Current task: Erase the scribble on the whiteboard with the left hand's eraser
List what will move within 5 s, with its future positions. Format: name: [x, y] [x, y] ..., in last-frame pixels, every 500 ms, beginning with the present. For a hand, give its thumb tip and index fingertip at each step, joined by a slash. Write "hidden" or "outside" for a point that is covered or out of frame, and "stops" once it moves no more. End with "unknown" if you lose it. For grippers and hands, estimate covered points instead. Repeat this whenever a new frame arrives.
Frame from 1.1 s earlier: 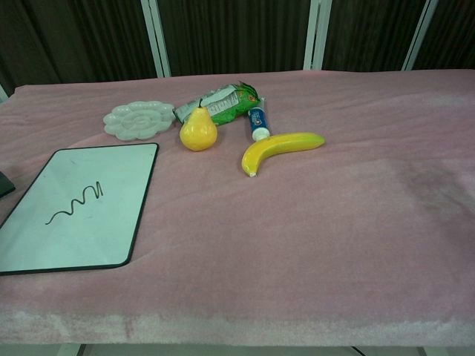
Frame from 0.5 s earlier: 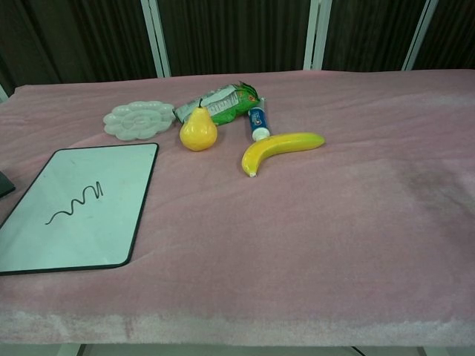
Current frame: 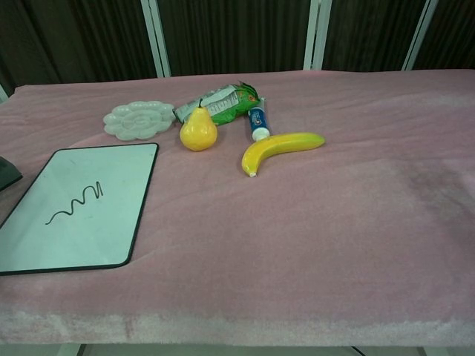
black whiteboard eraser: [0, 184] [30, 193] [47, 214] [43, 203] [58, 200] [76, 195] [71, 184] [38, 173] [16, 176] [11, 181] [8, 182]
left five-fingered robot hand: outside [27, 211]/[45, 165] [50, 229]/[64, 187] [46, 217]/[58, 178] [62, 214]/[73, 175] [80, 209]/[91, 170] [75, 198]/[83, 161] [40, 186]/[48, 149] [19, 188]/[27, 152] [11, 186]/[18, 149] [2, 176]/[8, 135]

